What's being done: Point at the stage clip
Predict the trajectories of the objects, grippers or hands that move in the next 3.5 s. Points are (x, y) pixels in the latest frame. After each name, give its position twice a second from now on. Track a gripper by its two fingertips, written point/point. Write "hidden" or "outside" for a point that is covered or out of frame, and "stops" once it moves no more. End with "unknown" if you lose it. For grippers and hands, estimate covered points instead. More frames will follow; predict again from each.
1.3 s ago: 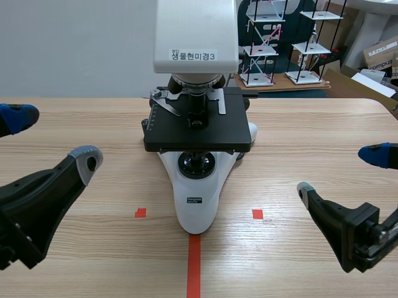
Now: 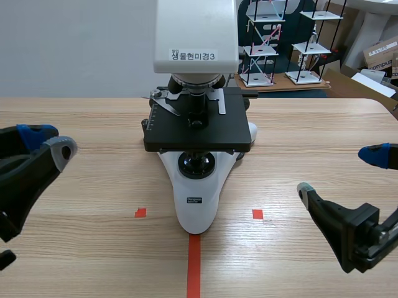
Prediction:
robot's left gripper: (51, 131)/(59, 136) (62, 91)/(62, 91) (97, 90)/(97, 90) (128, 93)/(128, 93) stops

